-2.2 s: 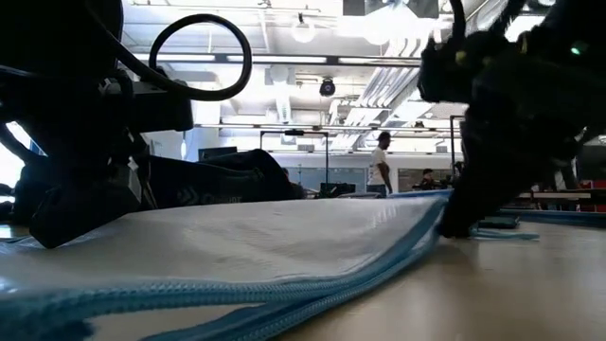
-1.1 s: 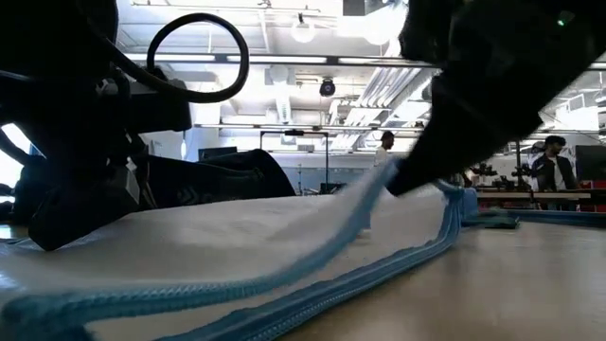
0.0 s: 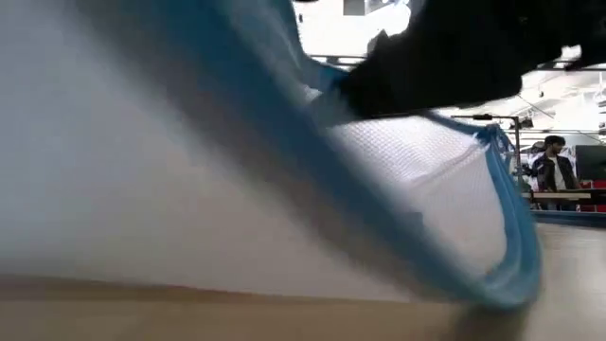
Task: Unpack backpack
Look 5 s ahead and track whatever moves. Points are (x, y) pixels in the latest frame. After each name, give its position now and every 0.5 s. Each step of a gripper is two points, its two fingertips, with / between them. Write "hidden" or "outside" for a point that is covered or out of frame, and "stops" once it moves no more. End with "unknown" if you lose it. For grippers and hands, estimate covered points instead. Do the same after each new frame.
white mesh pouch with blue zipper: (246, 166) (259, 155) (269, 173) (278, 262) (256, 270) (256, 270) (254, 269) (248, 263) (244, 256) (236, 253) (214, 224)
pale green snack packet: hidden hidden hidden hidden (510, 120) (458, 175) (417, 219) hidden hidden hidden hidden
robot's left gripper: (211, 224)/(211, 224) (198, 223)/(198, 223) (197, 224)/(197, 224) (156, 215)/(156, 215) (159, 216)/(159, 216) (165, 217)/(165, 217) (160, 222)/(160, 222) (165, 223)/(165, 223) (180, 223)/(180, 223) (167, 224)/(167, 224) (172, 243)/(172, 243)
robot's right gripper: (306, 119)/(301, 123) (386, 232)/(350, 202) (360, 260)/(351, 247) (519, 233)/(518, 232) (463, 118)/(463, 118) (420, 185)/(424, 174) (587, 231)/(517, 224) (422, 203)/(407, 204) (461, 270)/(429, 269) (374, 218)/(362, 218) (333, 246)/(328, 239)

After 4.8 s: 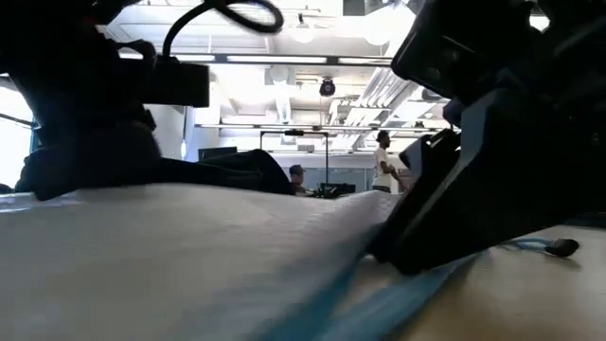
white mesh pouch with blue zipper: (218, 260) (208, 170) (256, 163) (292, 156) (273, 177) (233, 262) (256, 270) (245, 265) (202, 249) (199, 254) (196, 255)
robot's left gripper: (155, 236)/(155, 236) (155, 230)/(155, 230) (195, 239)/(195, 239) (208, 235)/(208, 235) (189, 234)/(189, 234) (132, 225)/(132, 225) (126, 223)/(126, 223) (139, 229)/(139, 229) (104, 228)/(104, 228) stops
robot's right gripper: (391, 277)/(374, 267) (308, 196)/(311, 194) (321, 230)/(319, 219) (278, 162)/(275, 178) (364, 279)/(336, 243) (449, 233)/(422, 202) (472, 257)/(441, 227) (376, 208)/(373, 207) (466, 228)/(451, 201) (415, 237)/(415, 227) (400, 236)/(400, 234)

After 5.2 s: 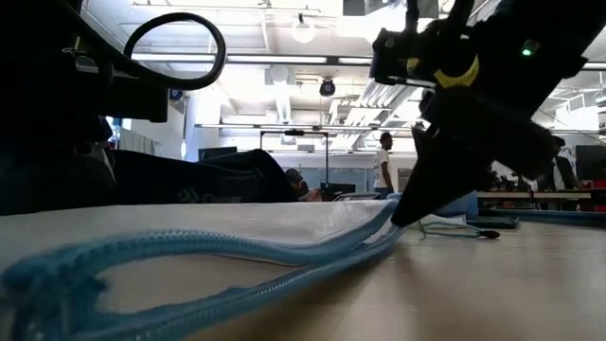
white mesh pouch with blue zipper: (194, 256) (197, 253) (205, 241) (284, 246) (227, 260) (294, 232) (301, 230) (297, 193) (316, 232) (322, 207) (319, 227)
robot's left gripper: (107, 230)/(107, 230) (108, 230)/(108, 230) (126, 235)/(126, 235) (125, 219)/(125, 219) (169, 242)/(169, 242) (195, 263)/(195, 263) (162, 263)/(162, 263) (144, 264)/(144, 264) (152, 274)/(152, 274) (149, 273)/(149, 273) (135, 263)/(135, 263)
robot's right gripper: (394, 222)/(394, 221) (363, 233)/(363, 233) (314, 193)/(322, 195) (308, 202)/(323, 200) (314, 241)/(323, 226) (363, 284)/(367, 252) (400, 309)/(387, 275) (454, 268)/(422, 239) (590, 206)/(504, 197) outside/(510, 247) outside/(502, 255)

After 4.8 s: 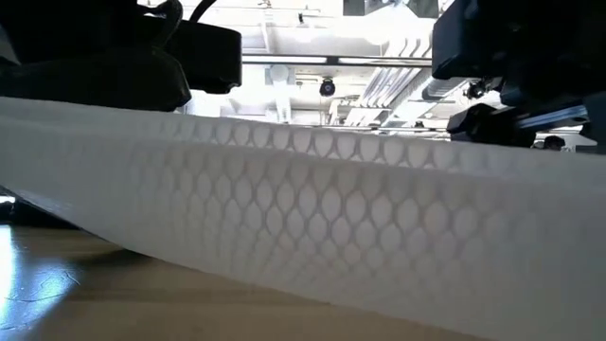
white mesh pouch with blue zipper: (322, 213) (315, 249) (312, 265) (312, 265) (312, 265) (312, 265) (312, 265) (312, 265) (312, 265) (285, 265) (275, 265)
playing card box: hidden (535, 244) (530, 244) (526, 244) (521, 243) (537, 243) (568, 245) (568, 245) (563, 243) (466, 155) (454, 181)
robot's left gripper: (144, 273)/(144, 273) (119, 254)/(119, 254) (126, 253)/(126, 253) (125, 253)/(125, 253) (125, 253)/(125, 253) (125, 253)/(125, 253) (126, 253)/(126, 253) (125, 253)/(125, 253) (118, 253)/(118, 253) (101, 251)/(101, 251) (103, 251)/(103, 251)
robot's right gripper: outside/(494, 260) outside/(497, 265) (585, 268)/(493, 238) (568, 267)/(501, 242) (565, 214)/(494, 210) (511, 246)/(505, 244) (577, 171)/(554, 172) (555, 232)/(506, 216) outside/(561, 244) (515, 110)/(504, 113) (418, 149)/(430, 138)

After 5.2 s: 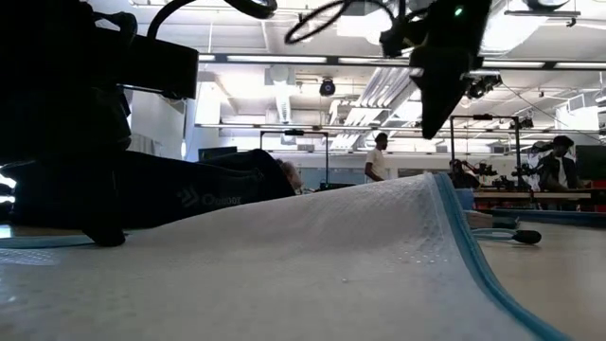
white mesh pouch with blue zipper: (275, 265) (239, 265) (187, 216) (198, 231) (247, 246) (233, 247) (236, 248) (238, 249) (240, 253) (232, 265) (265, 170)
purple snack packet: hidden hidden (296, 225) hidden hidden (420, 209) (416, 167) (415, 173) (439, 215) (445, 217) hidden
playing card box: (472, 223) (499, 225) (505, 225) stops
robot's left gripper: (102, 251)/(102, 251) (83, 240)/(83, 240) (114, 199)/(114, 199) (120, 232)/(120, 232) (108, 233)/(108, 233) (101, 232)/(101, 232) (104, 235)/(104, 235) (96, 238)/(96, 238) (99, 240)/(99, 241) (115, 206)/(115, 206) (173, 238)/(173, 238)
robot's right gripper: (428, 138)/(437, 126) outside/(532, 150) (294, 179)/(305, 169) (296, 253)/(314, 234) (340, 244)/(341, 242) (478, 207)/(478, 207) (447, 148)/(447, 148) (431, 161)/(431, 161) (460, 197)/(467, 196) (422, 185)/(406, 193) (238, 180)/(250, 177)

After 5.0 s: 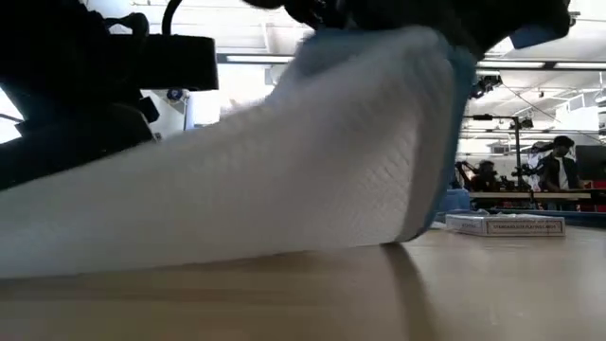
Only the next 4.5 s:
white mesh pouch with blue zipper: (265, 170) (260, 152) (254, 191) (189, 232) (189, 243) (189, 256) (170, 260) (177, 261) (209, 250) (236, 173)
small pink box: hidden hidden hidden (445, 189) (429, 192) (390, 196) (355, 224) (355, 224) hidden hidden
robot's left gripper: (173, 238)/(173, 238) (175, 240)/(175, 240) (135, 240)/(135, 240) (88, 236)/(88, 236) (77, 234)/(77, 234) (88, 236)/(88, 236) (80, 182)/(80, 182) (190, 171)/(190, 171) (242, 236)/(242, 236) (277, 233)/(277, 233)
robot's right gripper: (238, 180)/(250, 177) (248, 244)/(259, 225) (308, 256)/(304, 248) (446, 232)/(428, 223) (369, 105)/(370, 105) (362, 175)/(376, 175) (408, 167)/(398, 179) (355, 216)/(349, 221) (329, 227)/(331, 224) (310, 203)/(317, 199)

